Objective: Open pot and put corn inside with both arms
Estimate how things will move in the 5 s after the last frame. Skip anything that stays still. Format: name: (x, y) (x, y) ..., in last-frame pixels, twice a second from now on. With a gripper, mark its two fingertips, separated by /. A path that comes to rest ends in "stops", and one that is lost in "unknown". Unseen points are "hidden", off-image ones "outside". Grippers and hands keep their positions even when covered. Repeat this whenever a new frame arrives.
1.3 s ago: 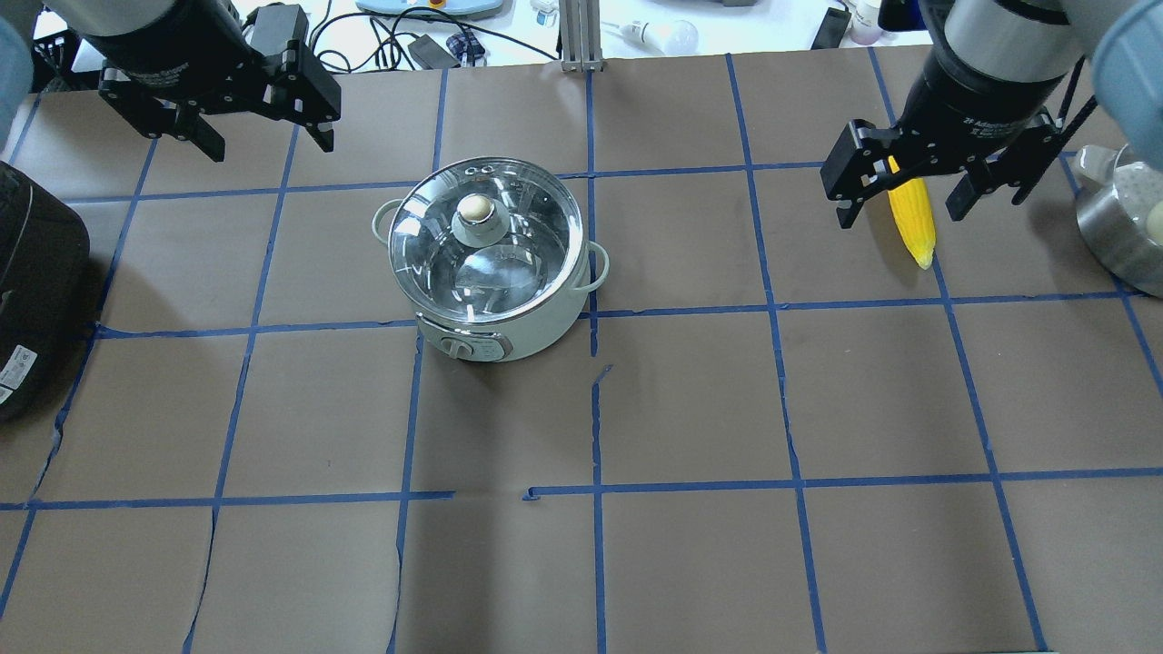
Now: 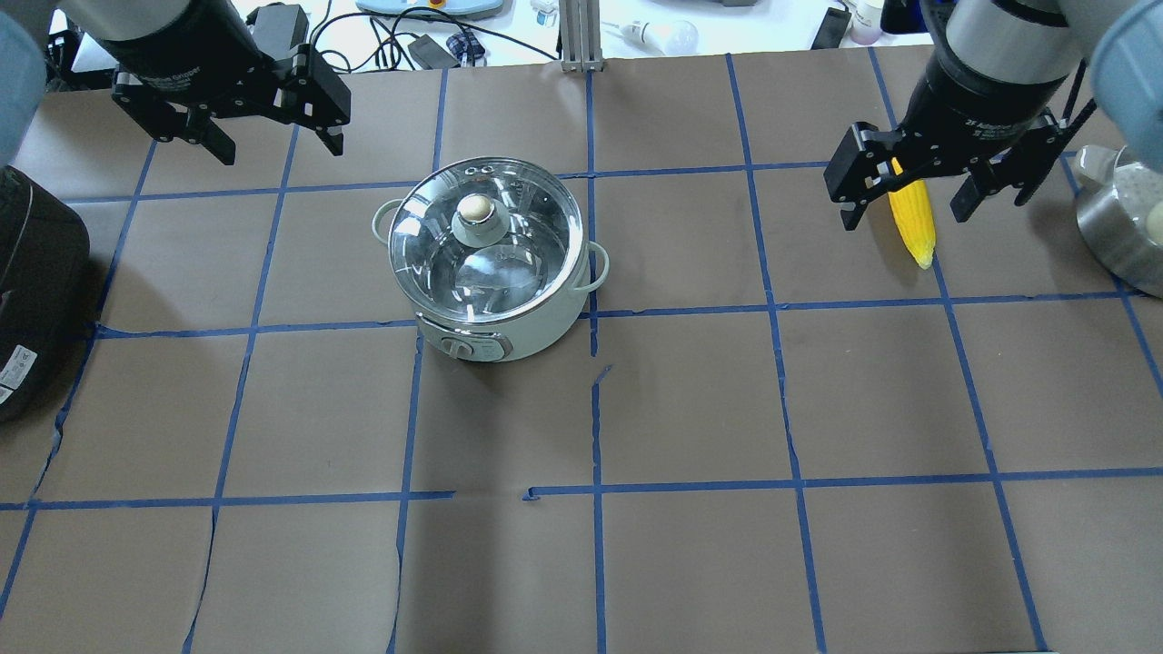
glass pot lid: (485, 240) (485, 240) (485, 240) (485, 240) (485, 240) (485, 240) (485, 240) (485, 240) (485, 240) (453, 220) (392, 223)
robot's left gripper: (237, 157)/(336, 147) (242, 159)/(340, 148) (268, 160)/(362, 140) (391, 151)/(472, 132) (430, 181)/(503, 168) (451, 201)/(521, 191) (455, 208)/(520, 200) (451, 217)/(512, 211) (463, 218)/(500, 214) (449, 205)/(488, 200) (311, 173)/(350, 170)
robot's right gripper: (850, 221)/(951, 214) (849, 213)/(950, 206) (849, 208)/(950, 201) (849, 206)/(951, 199) (856, 204)/(958, 195) (855, 190)/(958, 181) (850, 202)/(951, 194) (881, 207)/(980, 200) (930, 196)/(1017, 196) (909, 188)/(984, 188) (891, 193)/(958, 189)

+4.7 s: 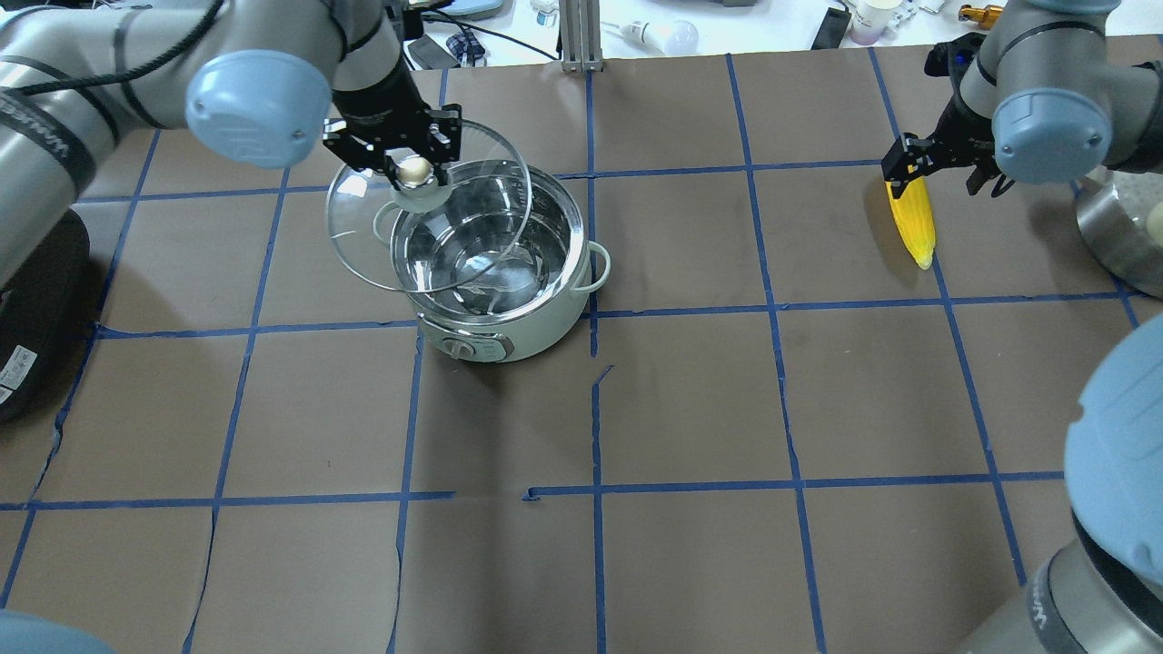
glass pot lid: (429, 205) (359, 238) (288, 270) (252, 291) (251, 300) (250, 309) stops
yellow corn cob: (910, 209) (910, 209) (910, 209) (865, 202) (774, 187) (683, 172) (604, 181) (541, 223) (484, 257) stops
robot's left gripper: (406, 185)/(445, 180) (232, 185)/(270, 182) (212, 245)/(245, 243) (233, 279)/(264, 280) (222, 286)/(253, 286) (222, 294)/(253, 293) (223, 297)/(254, 295) (204, 288)/(256, 286) (184, 271)/(247, 269) (160, 228)/(233, 225) (224, 169)/(314, 159)
robot's right gripper: (900, 190)/(970, 187) (886, 194)/(951, 190) (885, 205)/(948, 202) (897, 209)/(930, 208) (886, 175)/(911, 175) (719, 138)/(745, 138) (557, 171)/(582, 169) (482, 220)/(507, 217) (460, 236)/(520, 227) (508, 205)/(583, 199) (660, 180)/(743, 184)

